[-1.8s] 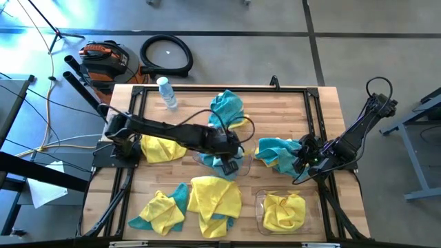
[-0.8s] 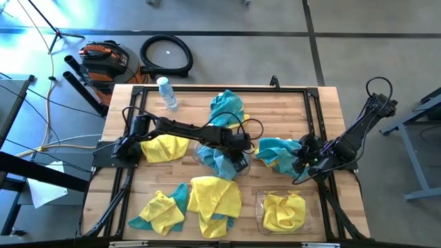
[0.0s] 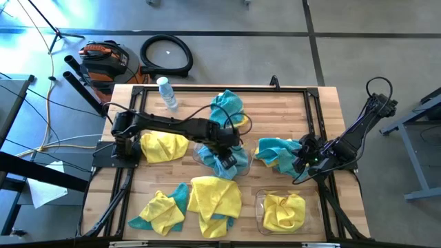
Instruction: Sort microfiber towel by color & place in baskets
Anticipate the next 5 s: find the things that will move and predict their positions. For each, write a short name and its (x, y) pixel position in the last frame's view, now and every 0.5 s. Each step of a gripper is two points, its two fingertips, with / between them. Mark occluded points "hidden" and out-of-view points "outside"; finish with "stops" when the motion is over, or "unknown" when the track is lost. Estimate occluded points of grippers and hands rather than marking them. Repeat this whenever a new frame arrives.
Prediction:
robot's left gripper: (225, 153)/(227, 156) (224, 157)/(227, 160) (226, 154)/(229, 157) (229, 149)/(231, 152) (221, 163)/(222, 167) (207, 161)/(208, 165) (201, 149)/(201, 151) (180, 137)/(180, 138) (177, 133)/(177, 135) (178, 127)/(178, 131) (179, 127)/(179, 131)
robot's right gripper: (292, 152)/(292, 152) (291, 151)/(291, 151) (291, 151)/(291, 151) (291, 151)/(291, 151) (291, 151)/(291, 151) (289, 153)/(289, 153) (286, 154)/(286, 154) (290, 153)/(290, 153) (285, 152)/(288, 151) (275, 154)/(283, 150) (280, 154)/(281, 154)

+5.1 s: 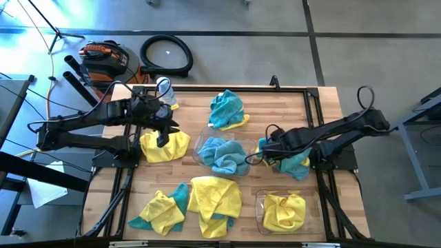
teal towel: (280, 153) (263, 135) (231, 129) (215, 130) (214, 132) (216, 133) (218, 134) (221, 143) (223, 144) (220, 149) (222, 152)
robot's left gripper: (179, 126)/(180, 130) (188, 120)/(189, 126) (201, 113)/(200, 125) (218, 125)/(216, 139) (218, 119)/(218, 133) (216, 119)/(216, 132) (215, 125)/(215, 125) (220, 130)/(220, 130) (228, 131)/(228, 131) (210, 133)/(210, 133) (215, 148)/(215, 148)
robot's right gripper: (280, 152)/(281, 151) (270, 128)/(270, 128) (235, 127)/(235, 127) (214, 126)/(214, 126) (212, 126)/(212, 126) (213, 124)/(213, 124) (226, 129)/(227, 127) (255, 137)/(258, 132) (283, 139)/(284, 139) (284, 145)/(284, 144) (284, 146)/(284, 146)

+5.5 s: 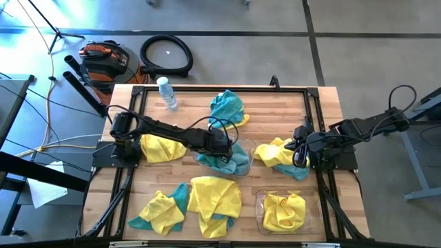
robot's left gripper: (217, 149)/(218, 150) (216, 147)/(220, 150) (214, 141)/(218, 144) (217, 144)/(217, 149) (212, 148)/(210, 152) (210, 151)/(208, 155) (210, 150)/(209, 155) (212, 149)/(211, 154) (215, 144)/(215, 149) (208, 142)/(208, 147) (197, 133)/(198, 138)
robot's right gripper: (285, 147)/(285, 147) (285, 147)/(285, 147) (285, 147)/(285, 147) (284, 145)/(284, 145) (284, 141)/(284, 141) (284, 139)/(284, 139) stops

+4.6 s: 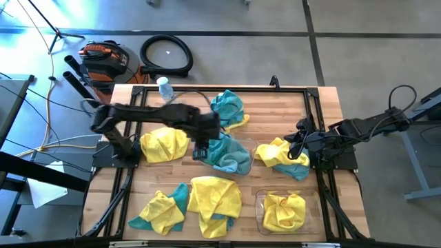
yellow towel: (281, 153) (281, 153) (281, 153) (281, 153) (282, 153) (281, 153) (279, 148) (276, 159) (279, 190) (284, 208) (287, 215)
robot's left gripper: (207, 141)/(207, 146) (196, 132)/(197, 137) (190, 131)/(191, 136) (187, 132)/(188, 136) stops
robot's right gripper: (284, 138)/(284, 138) (282, 137)/(282, 137) (279, 144)/(279, 144) (276, 152)/(279, 149) (274, 160)/(281, 153) (282, 156)/(283, 156) (294, 143)/(295, 143) (289, 157)/(289, 157) (304, 206)/(304, 206) (343, 246)/(343, 246) (310, 228)/(310, 228)

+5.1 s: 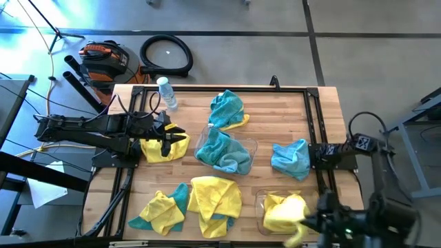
yellow towel: (288, 216) (277, 205) (278, 207) (280, 209) (280, 211) (278, 214) stops
robot's left gripper: (185, 132)/(186, 137) (184, 133)/(185, 138) (184, 133)/(185, 138) (184, 133)/(185, 138) (185, 133)/(185, 138) (185, 133)/(185, 138) (185, 133)/(185, 138) (185, 133)/(185, 138) (187, 129)/(188, 134) (209, 110)/(212, 115) (223, 97)/(227, 100)
robot's right gripper: (299, 219)/(299, 219) (284, 200)/(284, 200) (270, 205)/(270, 205) (266, 205)/(266, 205) (267, 205)/(267, 205) (263, 209)/(265, 206) (268, 210)/(270, 204) (264, 187)/(269, 185) (275, 156)/(279, 156) (285, 143)/(288, 142) (279, 138)/(281, 137)

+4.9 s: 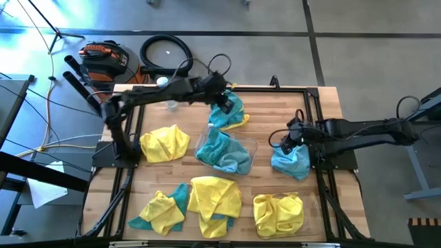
teal towel: (226, 110) (226, 110) (227, 111) (227, 108) (228, 116) (230, 159) (230, 158) (228, 157) (226, 155) (224, 153) (223, 150)
robot's left gripper: (223, 97)/(227, 100) (223, 105)/(226, 107) (226, 111)/(226, 111) (228, 101)/(228, 101) (227, 113)/(227, 113) (227, 155)/(227, 155) (237, 151)/(237, 151) (248, 152)/(248, 152) (245, 156)/(245, 156) (243, 153)/(243, 154) (244, 146)/(246, 149)

